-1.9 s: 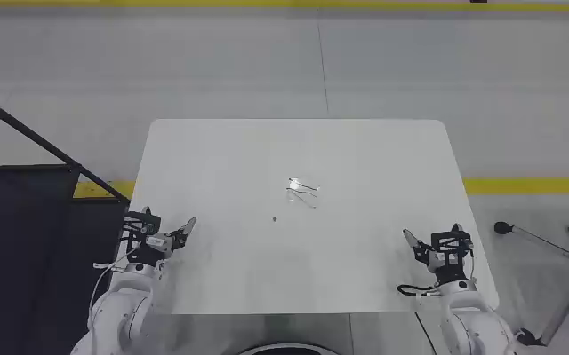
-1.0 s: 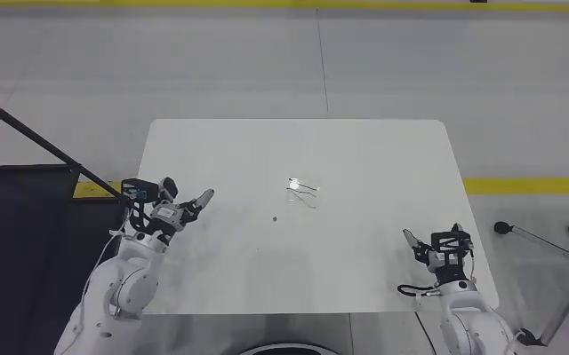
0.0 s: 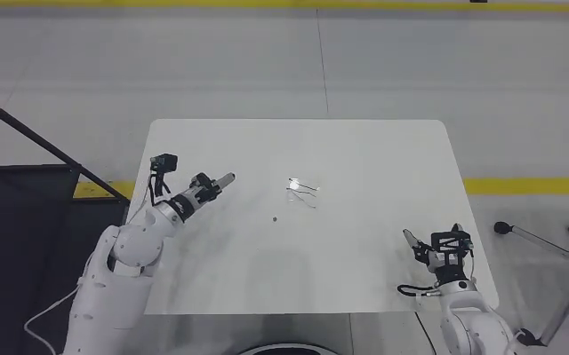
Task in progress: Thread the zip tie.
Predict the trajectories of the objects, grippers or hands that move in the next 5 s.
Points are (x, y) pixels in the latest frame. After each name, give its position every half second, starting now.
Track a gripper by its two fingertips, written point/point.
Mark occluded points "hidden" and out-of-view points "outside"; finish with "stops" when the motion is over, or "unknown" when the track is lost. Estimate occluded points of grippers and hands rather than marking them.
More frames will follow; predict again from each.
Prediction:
robot's left gripper: (205, 179)/(234, 175) (242, 173)/(267, 168) (246, 170)/(271, 164) (257, 172)/(285, 166) (275, 172)/(291, 169) (281, 174)/(297, 172) (285, 176)/(299, 175) (286, 175)/(298, 174) (288, 177)/(297, 177) (292, 176)/(292, 176) (290, 171)/(291, 171)

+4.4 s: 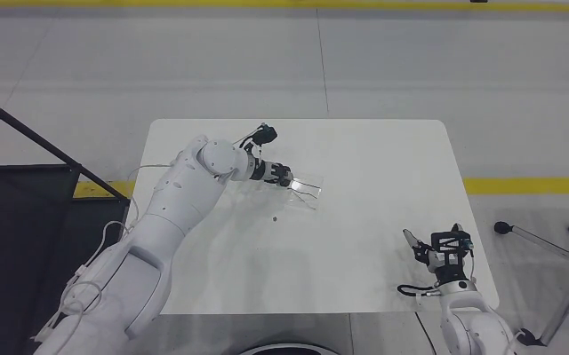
black zip tie: (306, 185) (306, 179) (306, 174) (307, 170) (308, 172) (330, 183) (334, 189) (338, 194) (340, 196) (340, 196) (350, 191)
robot's left gripper: (292, 177)/(292, 177) (291, 173)/(291, 173) (289, 159)/(289, 158) (293, 164)/(293, 164) (294, 166)/(294, 166) (317, 174)/(317, 174) (324, 180)/(324, 181) (330, 186)/(330, 186) (333, 188)/(333, 188) (333, 188)/(333, 188) (330, 171)/(336, 175)
robot's right gripper: (402, 232)/(458, 226) (402, 232)/(458, 226) (399, 226)/(456, 218) (379, 205)/(419, 198) (366, 214)/(402, 204) (365, 200)/(371, 211) (365, 201)/(362, 213) (357, 198)/(356, 208) (353, 198)/(352, 204) (352, 200)/(352, 202) (355, 198)/(355, 198)

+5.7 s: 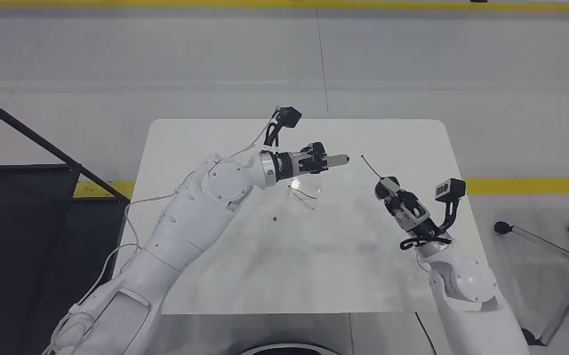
black zip tie: (373, 170) (374, 169) (374, 167) (374, 165) (375, 166) (377, 167) (377, 168) (376, 168) (360, 159) (325, 157) (287, 158)
robot's left gripper: (321, 151)/(348, 159) (325, 155)/(353, 162) (348, 159)/(370, 160) (367, 159)/(379, 158) (373, 160)/(381, 159) (376, 162)/(382, 161) (376, 163)/(382, 162) (379, 163)/(379, 162) (365, 152)/(365, 152) (298, 157)/(298, 157) (284, 152)/(285, 152)
robot's right gripper: (382, 177)/(382, 177) (384, 175)/(384, 175) (390, 170)/(390, 170) (382, 172)/(382, 172) (382, 173)/(382, 173) (384, 173)/(384, 173) (384, 173)/(384, 173) (384, 173)/(384, 173) (399, 166)/(386, 179) (361, 159)/(375, 166) (340, 165)/(364, 165)

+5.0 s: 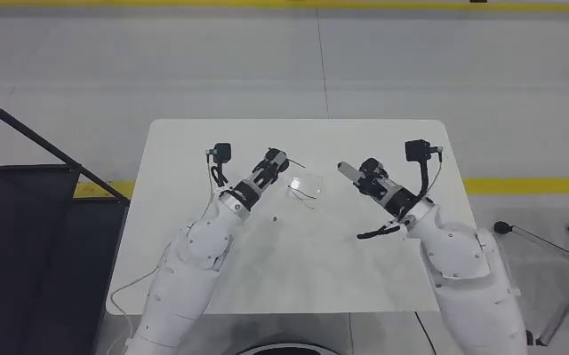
black zip tie: (287, 158) (227, 160) (227, 160) (225, 159) (217, 158) (217, 158) (217, 158) (217, 158) (217, 158) (217, 158) (236, 162)
black zip tie: (302, 193) hidden hidden hidden hidden hidden hidden hidden hidden hidden (304, 164)
robot's left gripper: (284, 152)/(285, 152) (224, 154)/(224, 154) (224, 155)/(224, 155) (224, 155)/(224, 154) (214, 153)/(214, 153) (214, 153)/(214, 153) (214, 153)/(214, 153) (214, 153)/(214, 153) (214, 153)/(214, 153) (214, 153)/(214, 153) (229, 156)/(229, 155)
robot's right gripper: (340, 165)/(364, 165) (271, 186)/(311, 162) (268, 192)/(311, 168) (273, 186)/(303, 173) (277, 186)/(299, 177) (279, 187)/(296, 180) (280, 187)/(296, 181) (288, 182)/(288, 182) (286, 184)/(292, 181) (290, 181)/(290, 181) (300, 155)/(300, 155)

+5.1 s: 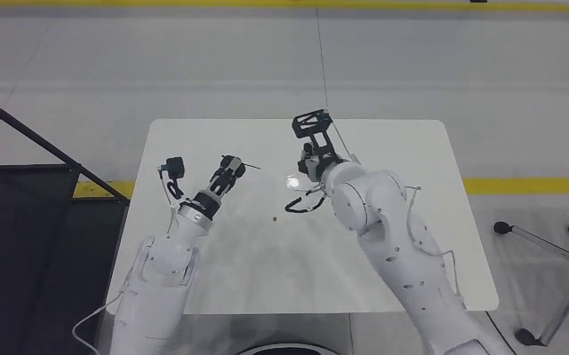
black zip tie: (241, 162) (288, 180) (298, 178) (311, 184) (315, 192) (316, 193) (316, 193) (316, 194) (315, 198) stops
black zip tie: (304, 164) (318, 161) (334, 160) (333, 159) (330, 164) (328, 165) (329, 165) (327, 164) (329, 164) (324, 171) (323, 171)
robot's left gripper: (239, 157)/(239, 157) (289, 174)/(289, 174) (299, 171)/(299, 171) (313, 177)/(314, 177) (320, 188)/(320, 188) (320, 188)/(320, 188) (320, 188)/(320, 188) (320, 188)/(320, 188) (319, 191)/(319, 191) stops
robot's right gripper: (302, 152)/(303, 151) (314, 152)/(314, 152) (331, 151)/(332, 151) (330, 152)/(330, 151) (322, 162)/(322, 161) (318, 161)/(319, 160) (319, 161)/(320, 160) (317, 160)/(317, 160) (319, 162)/(320, 161) (311, 171)/(311, 170) (312, 171)/(313, 170)

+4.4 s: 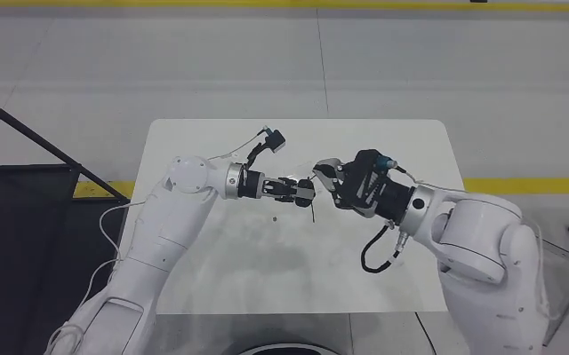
black zip tie: (324, 171) (323, 171) (323, 170) (324, 171) (326, 170) (326, 169) (323, 171) (319, 175) (318, 178) (317, 180) (315, 181)

